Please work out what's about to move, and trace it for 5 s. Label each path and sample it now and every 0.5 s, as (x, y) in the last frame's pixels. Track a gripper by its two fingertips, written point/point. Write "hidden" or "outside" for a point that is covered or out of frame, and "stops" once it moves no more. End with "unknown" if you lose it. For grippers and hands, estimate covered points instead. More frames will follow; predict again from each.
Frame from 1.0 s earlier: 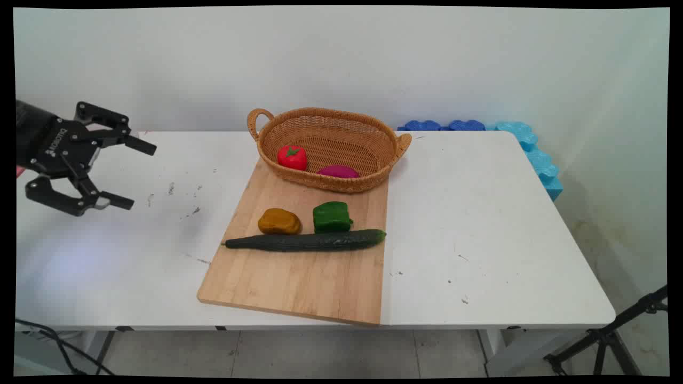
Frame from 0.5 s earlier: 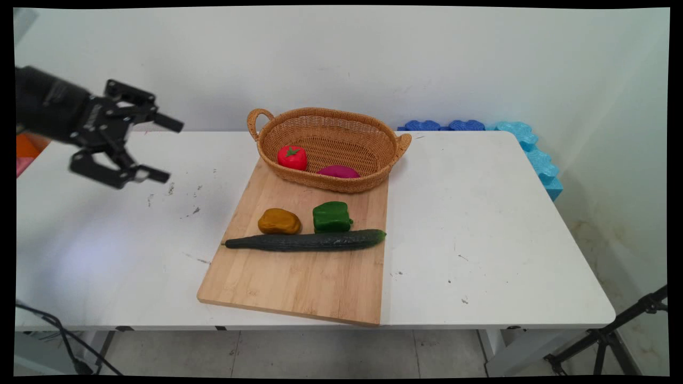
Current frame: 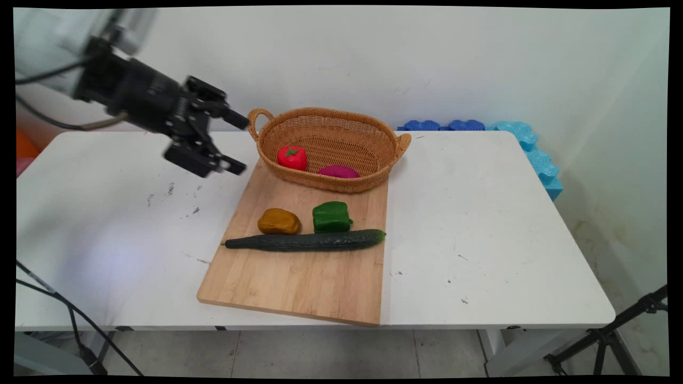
dark green cucumber: (306, 242) (306, 242) (306, 242) (306, 242) (306, 243) (306, 239) (306, 239) (304, 240) (303, 225) (304, 176) (307, 120)
black robot gripper: (243, 169)/(246, 124) (282, 196)/(281, 155) (308, 224)/(304, 186) (312, 237)/(312, 202) (315, 250)/(314, 216) (317, 255)/(313, 220) (317, 252)/(315, 225) (313, 249)/(313, 233) (309, 234)/(310, 219) (306, 184)/(309, 170) (311, 127)/(313, 115)

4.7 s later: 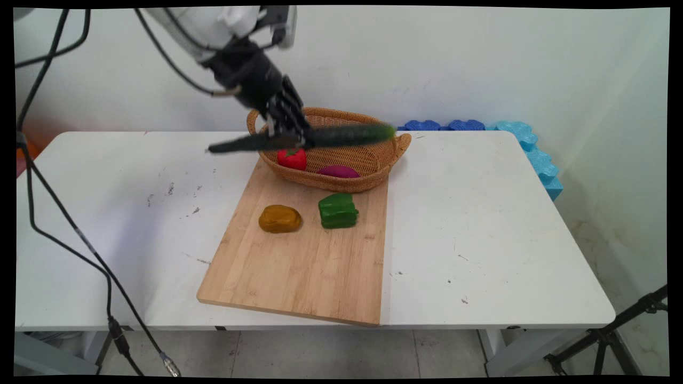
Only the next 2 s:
dark green cucumber: (304, 139) (309, 104) (309, 114) (307, 130) (306, 141)
black robot gripper: (306, 146)/(309, 132) (315, 110)/(317, 99) (318, 121)/(317, 111) (319, 136)/(318, 126) (319, 147)/(318, 137)

